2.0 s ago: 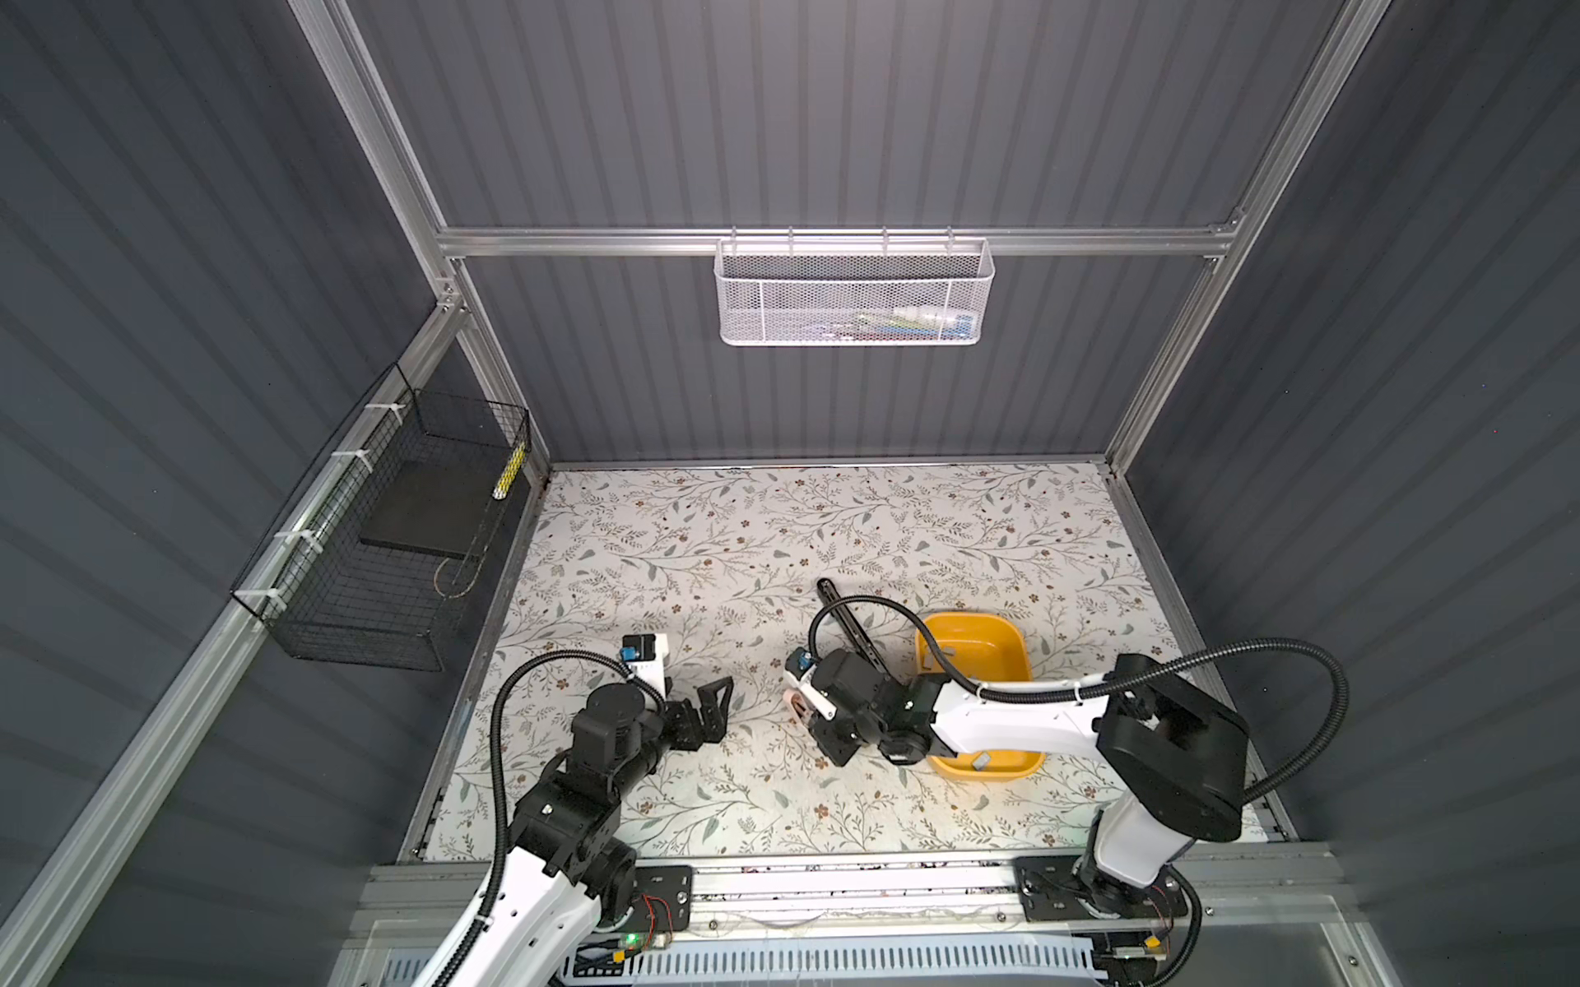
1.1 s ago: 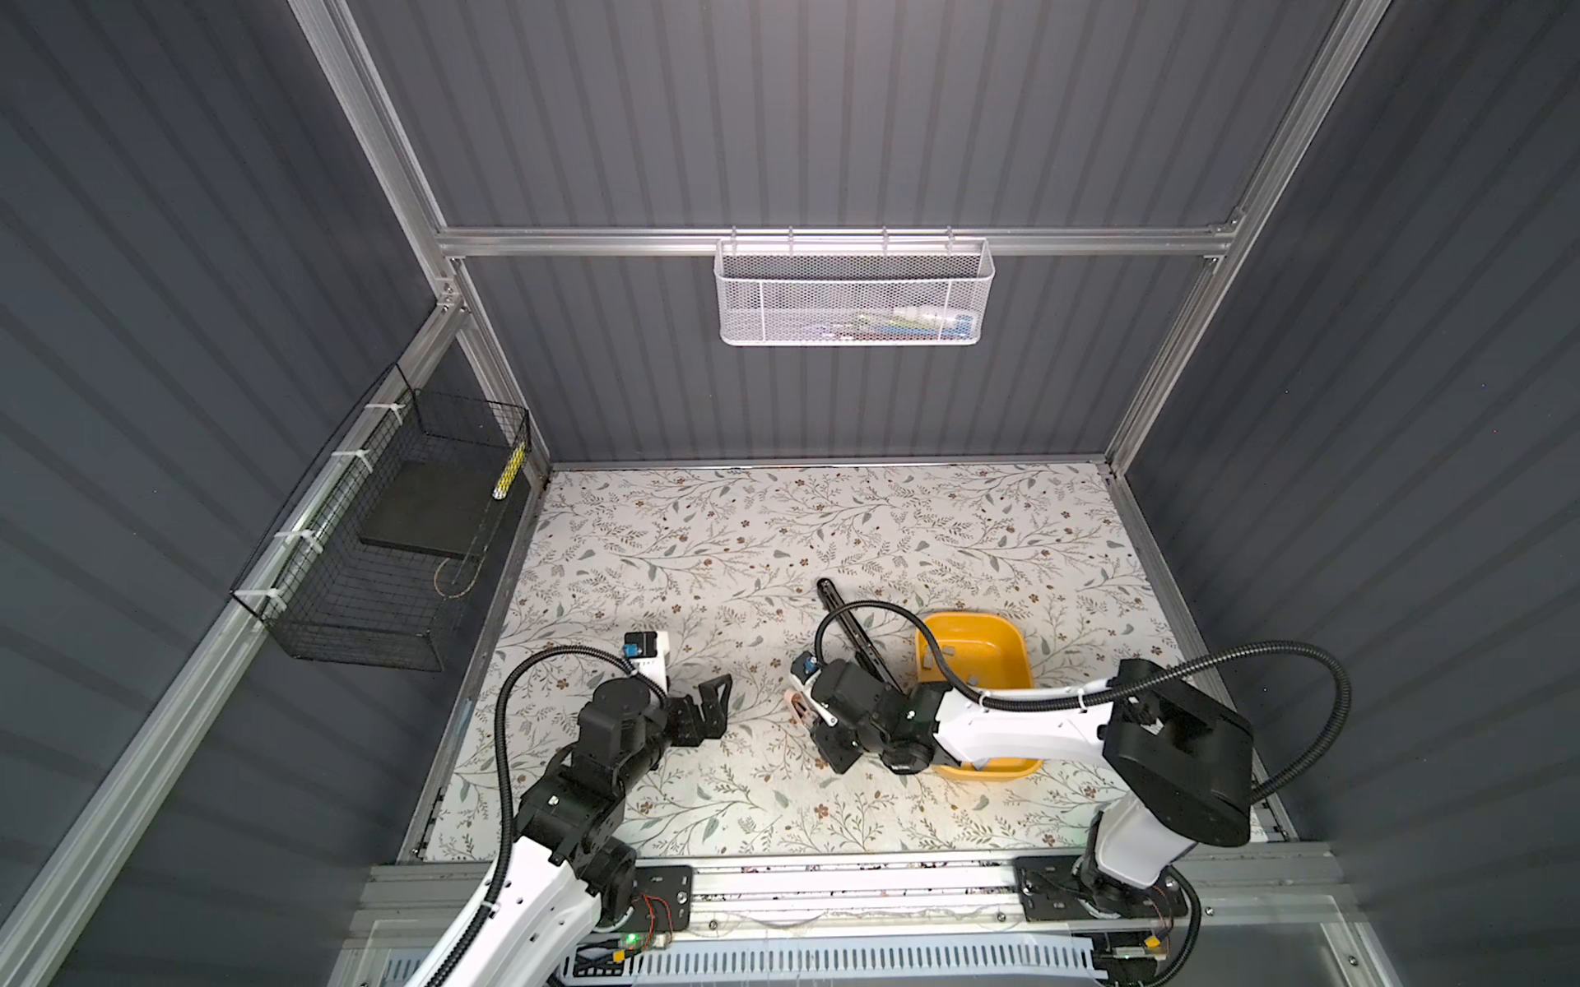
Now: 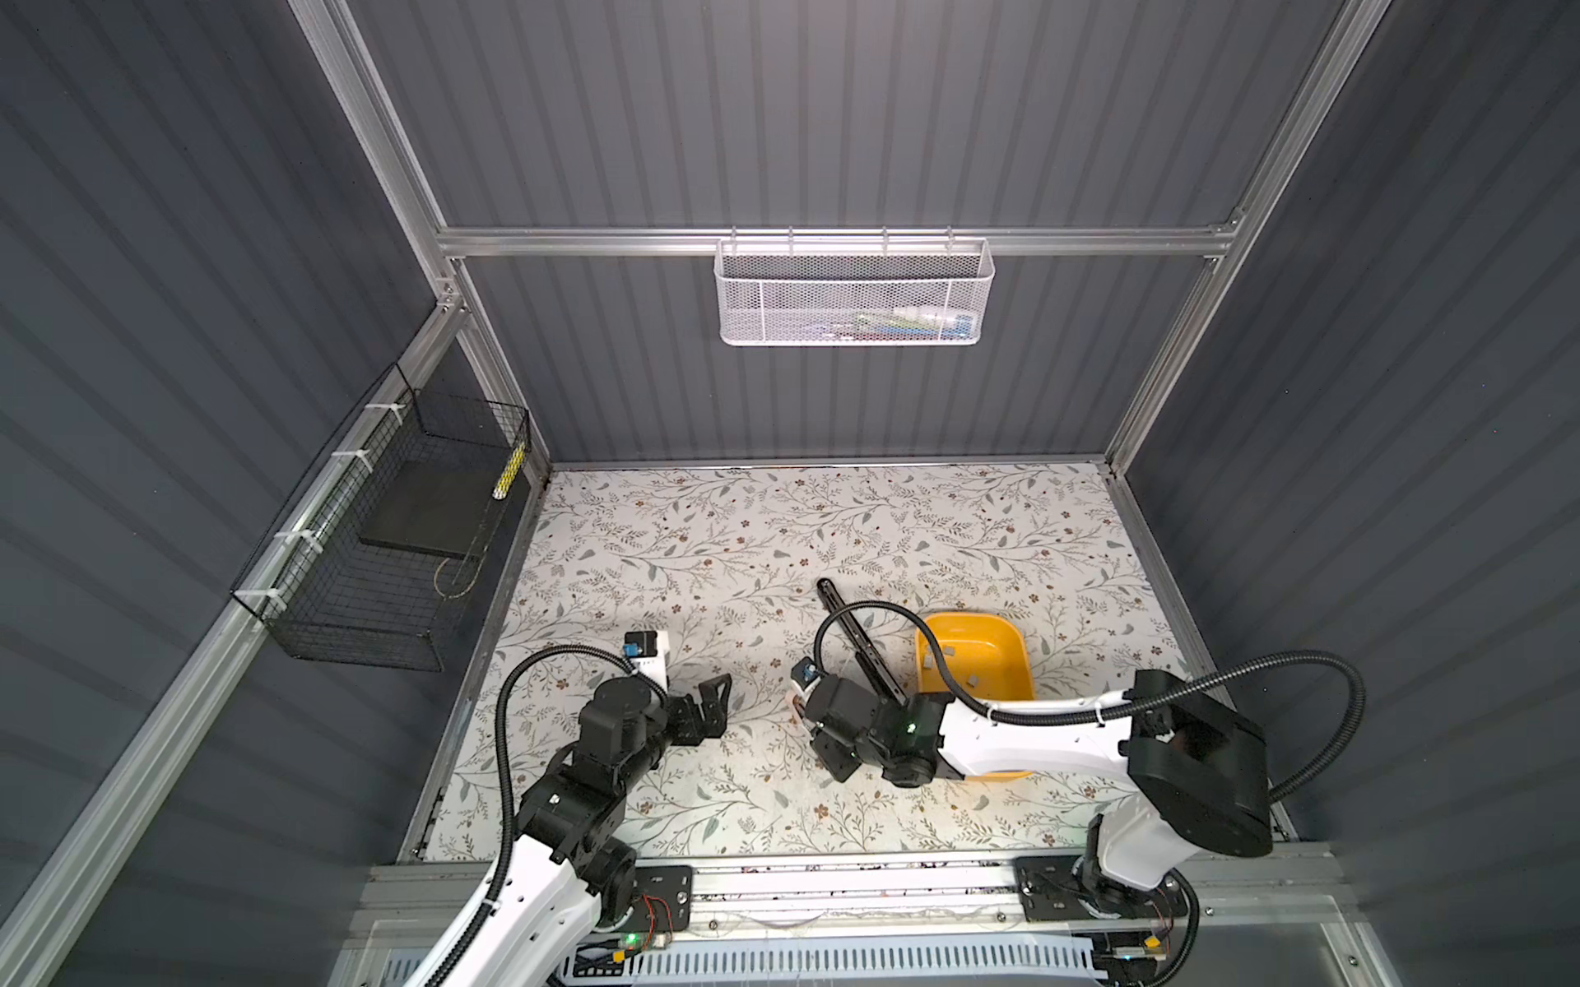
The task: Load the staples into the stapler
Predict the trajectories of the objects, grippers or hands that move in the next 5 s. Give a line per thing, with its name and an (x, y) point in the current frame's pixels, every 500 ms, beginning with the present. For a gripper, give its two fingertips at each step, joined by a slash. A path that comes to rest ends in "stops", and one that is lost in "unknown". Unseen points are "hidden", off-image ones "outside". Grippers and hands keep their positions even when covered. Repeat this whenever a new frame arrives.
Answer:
robot's right gripper: (816, 736)/(829, 723) (819, 737)/(827, 729) (826, 725)/(828, 724) (825, 721)/(831, 716) (826, 725)/(831, 720) (821, 725)/(826, 720) (824, 728)/(826, 726) (826, 717)/(827, 717) (857, 696)/(858, 696) (991, 674)/(995, 675) (977, 652)/(985, 653)

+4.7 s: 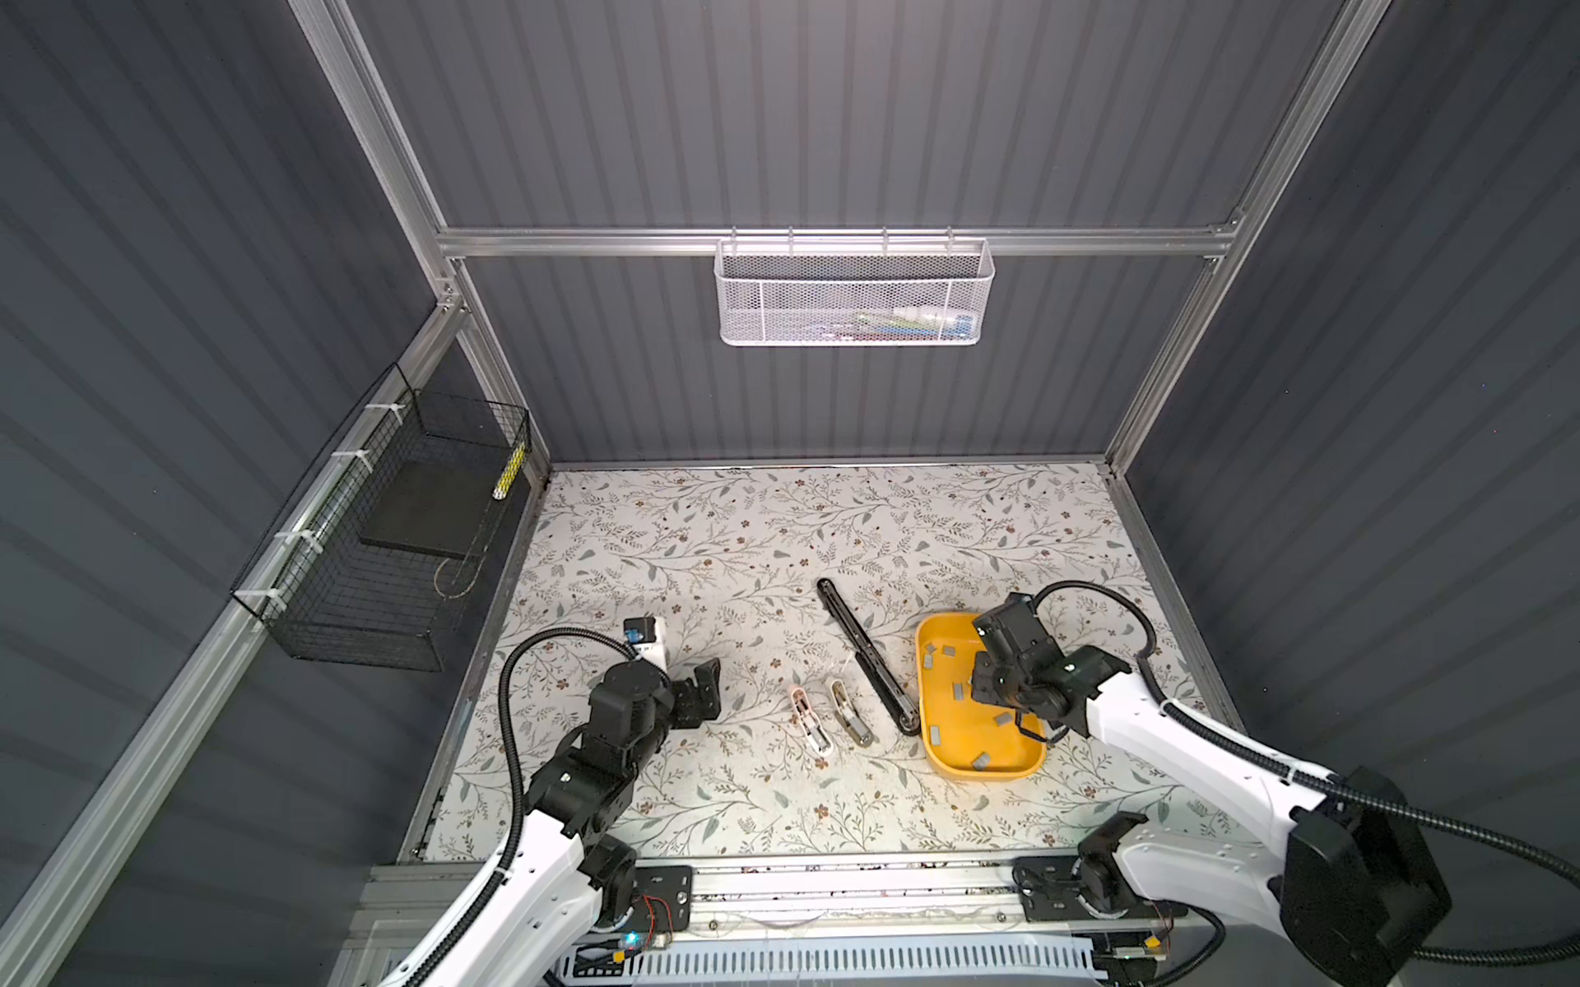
robot's right gripper: (990, 676)/(999, 677) (967, 640)/(973, 641) (988, 688)/(999, 693) (1003, 708)/(1019, 722) (1002, 688)/(1019, 704) (1007, 706)/(1025, 723) (1006, 706)/(1024, 722) (1003, 705)/(1014, 715) (1001, 705)/(1008, 710) (992, 674)/(1001, 678) (941, 687)/(948, 685)

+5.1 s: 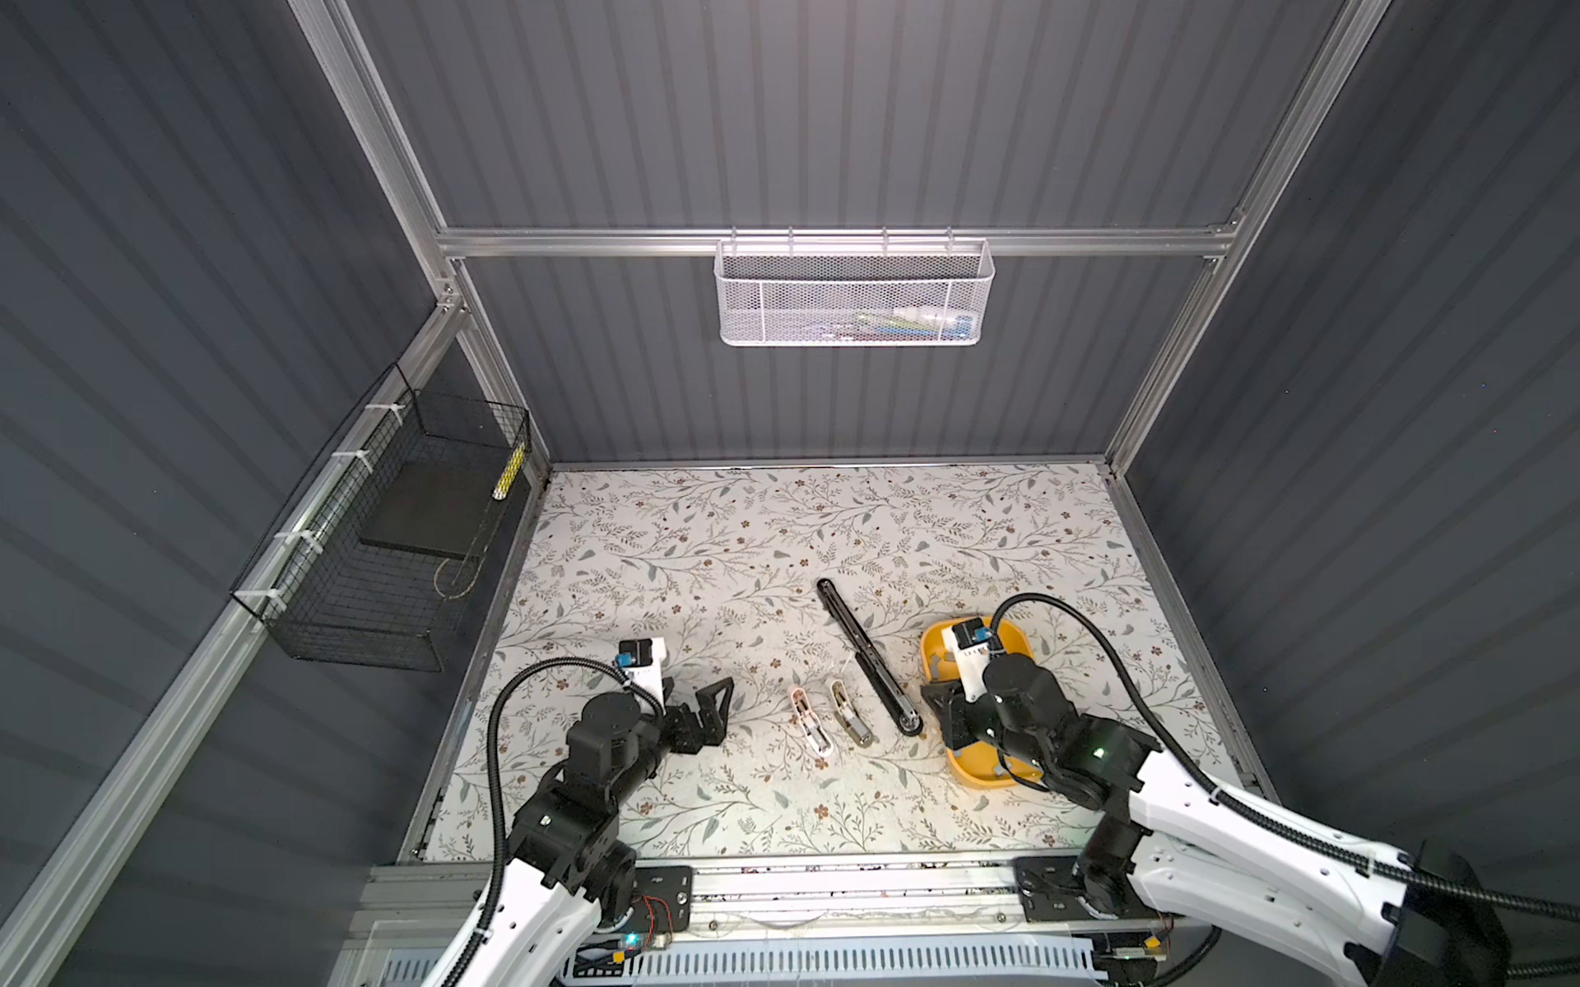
robot's right gripper: (923, 690)/(931, 687) (835, 711)/(842, 707) (816, 728)/(823, 724) stops

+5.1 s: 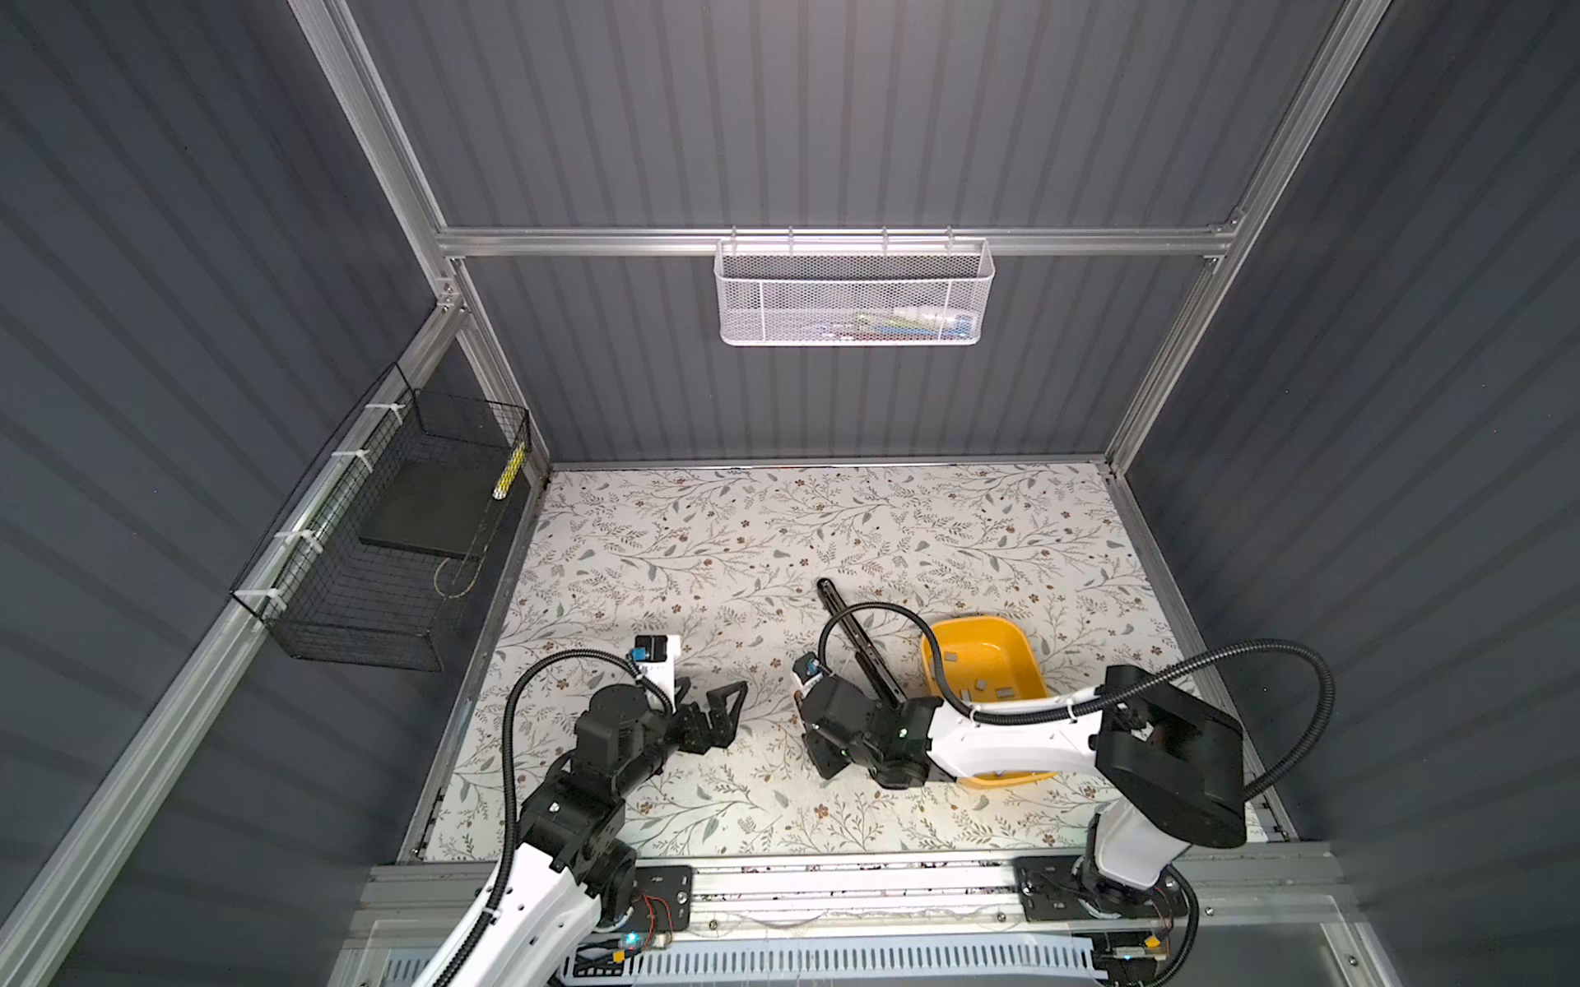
robot's left gripper: (691, 682)/(745, 687) (691, 683)/(745, 688) (691, 683)/(745, 688) (691, 683)/(745, 688) (691, 682)/(745, 687) (691, 682)/(745, 687) (691, 683)/(745, 688) (694, 680)/(743, 686) (740, 702)/(780, 710) (721, 684)/(769, 691) (709, 688)/(761, 695)
robot's right gripper: (809, 731)/(816, 726) (807, 736)/(820, 728) (813, 744)/(830, 732) (806, 749)/(827, 733) (811, 749)/(836, 729) (800, 764)/(836, 734) (795, 767)/(839, 731) (792, 774)/(834, 740) (794, 792)/(834, 760) (814, 749)/(839, 735) (823, 744)/(841, 736)

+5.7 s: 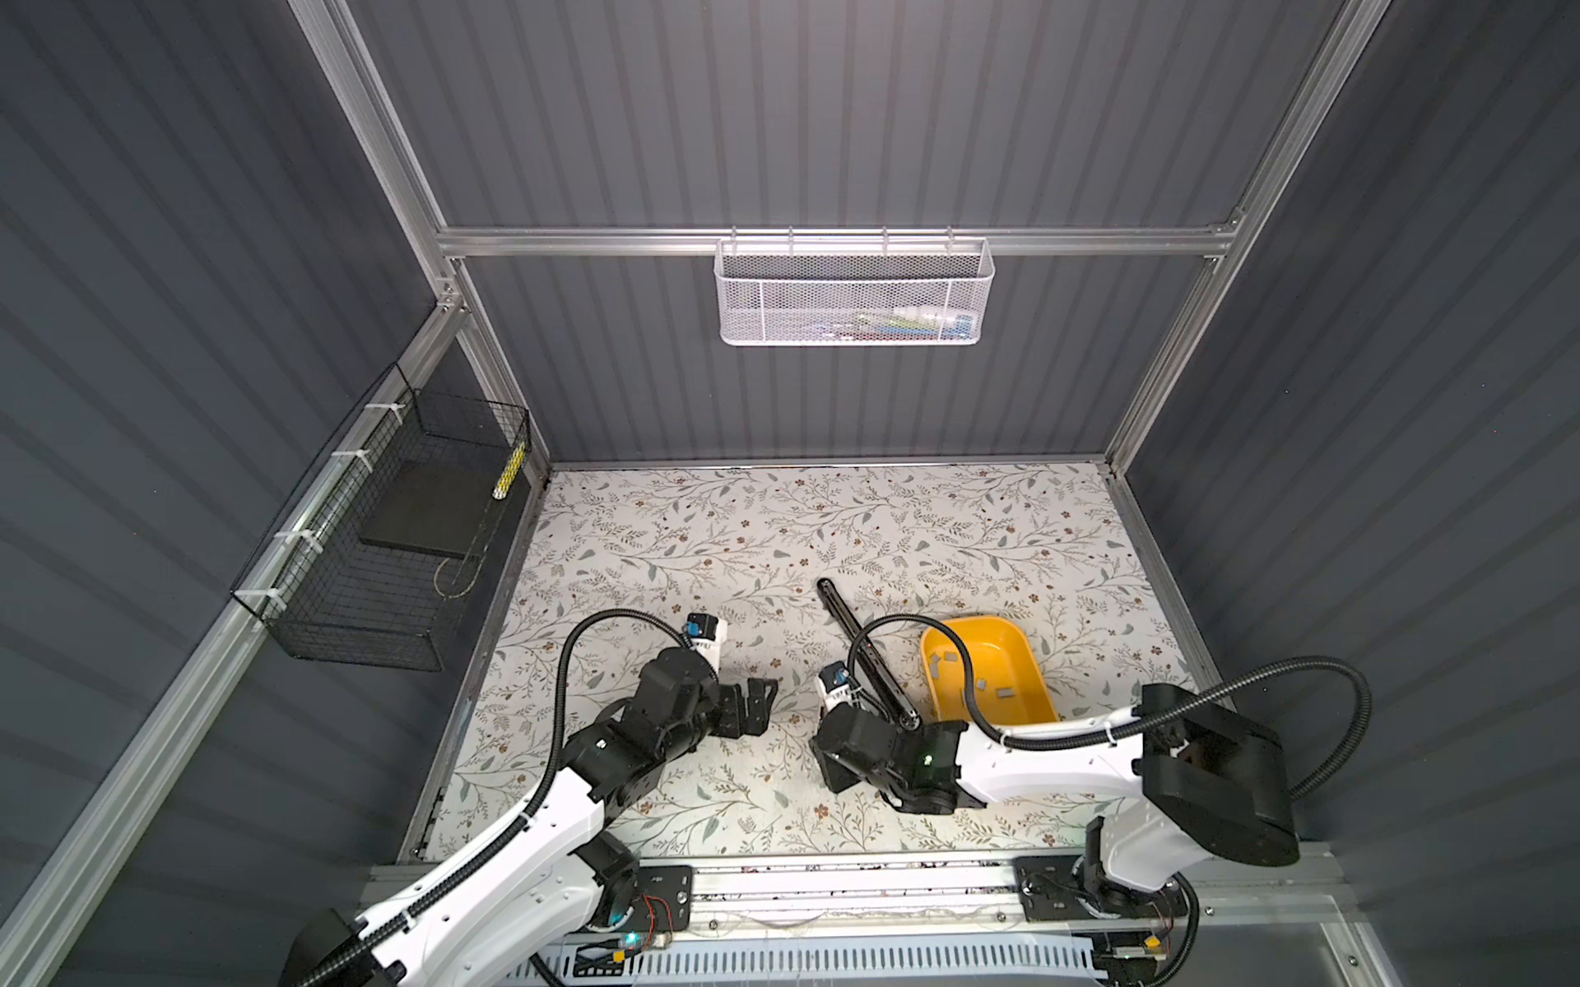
robot's left gripper: (717, 678)/(775, 685) (740, 663)/(795, 670) (749, 656)/(795, 659) (770, 691)/(797, 695) (792, 708)/(816, 715) (793, 729)/(815, 738) (770, 708)/(798, 714) (765, 722)/(788, 726) (771, 727)/(790, 730) (777, 725)/(794, 728) (782, 721)/(801, 724)
robot's right gripper: (810, 744)/(838, 731) (811, 763)/(843, 746) (814, 766)/(827, 758) (806, 764)/(819, 755) (794, 763)/(806, 754) stops

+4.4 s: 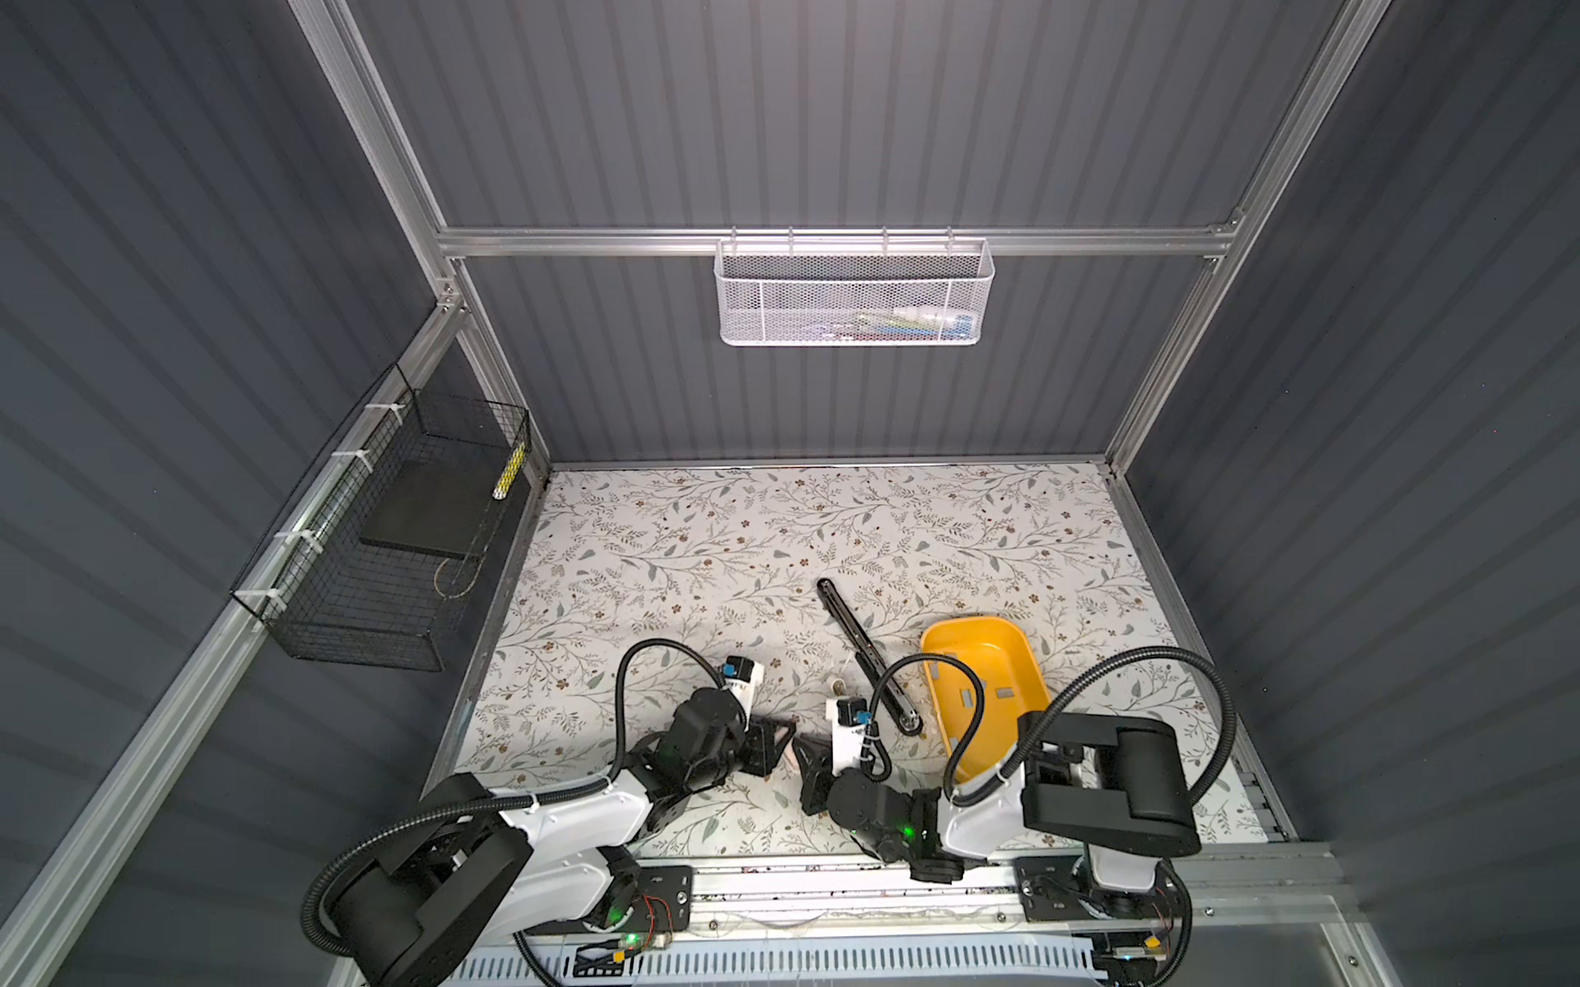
robot's left gripper: (777, 725)/(795, 729) (782, 721)/(801, 724) (775, 721)/(801, 725) (758, 695)/(785, 696) (752, 727)/(775, 726) (765, 736)/(786, 736) (773, 742)/(789, 742) (776, 737)/(791, 737) (775, 736)/(790, 737) (771, 700)/(799, 703) (791, 662)/(826, 668)
robot's right gripper: (795, 749)/(801, 747) (798, 748)/(805, 746) (796, 742)/(811, 737) (798, 723)/(815, 716) (789, 720)/(805, 713) (790, 747)/(803, 742) (796, 746)/(810, 740) (787, 742)/(798, 736) (786, 755)/(798, 751) (806, 730)/(832, 720) (858, 742)/(890, 730)

